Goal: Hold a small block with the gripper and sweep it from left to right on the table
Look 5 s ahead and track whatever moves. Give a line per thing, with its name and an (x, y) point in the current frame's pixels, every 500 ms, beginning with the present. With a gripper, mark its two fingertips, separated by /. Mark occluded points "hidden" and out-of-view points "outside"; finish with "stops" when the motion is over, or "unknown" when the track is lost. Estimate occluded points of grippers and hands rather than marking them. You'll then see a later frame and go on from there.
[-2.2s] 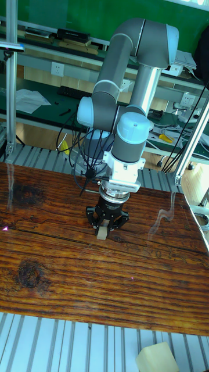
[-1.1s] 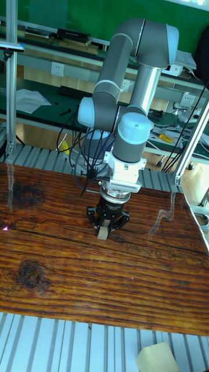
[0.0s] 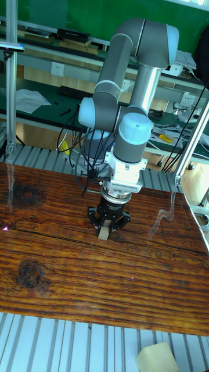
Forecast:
small wooden block: (104, 233) (104, 234) (105, 234) (106, 234) (107, 234) (108, 234) (109, 234) (110, 234) (111, 234) (113, 234) (113, 235)
black two-finger gripper: (98, 234)/(109, 236) (99, 235)/(110, 236) (99, 235)/(110, 236) (100, 235)/(111, 236) (102, 235)/(113, 236) (102, 235)/(114, 236) (103, 235)/(114, 236) (104, 235)/(115, 237) (105, 235)/(116, 237) (107, 235)/(118, 237) (108, 236)/(119, 237)

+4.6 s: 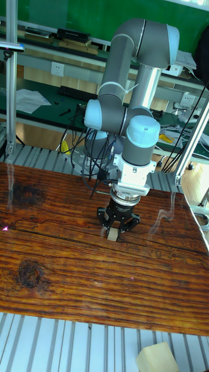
small wooden block: (113, 234) (114, 235) (114, 235) (114, 235) (115, 235) (116, 235) (116, 235) (119, 236) (127, 237) (135, 239) (135, 240)
black two-finger gripper: (107, 235)/(118, 237) (108, 236)/(119, 237) (108, 236)/(119, 237) (109, 235)/(120, 237) (109, 235)/(120, 237) (110, 236)/(121, 237) (111, 236)/(122, 237) (113, 236)/(124, 238) (121, 238)/(132, 239) (129, 239)/(140, 241) (130, 240)/(141, 242)

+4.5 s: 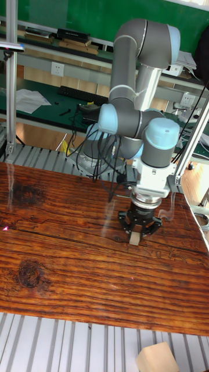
small wooden block: (135, 239) (135, 240) (136, 241) (130, 240) (124, 239) (122, 238) stops
black two-finger gripper: (129, 239)/(140, 241) (130, 240)/(141, 242) (130, 241)/(141, 243) (124, 240)/(135, 242) (119, 239)/(129, 241) (117, 239)/(128, 240) (117, 238)/(128, 240) (116, 238)/(127, 240) stops

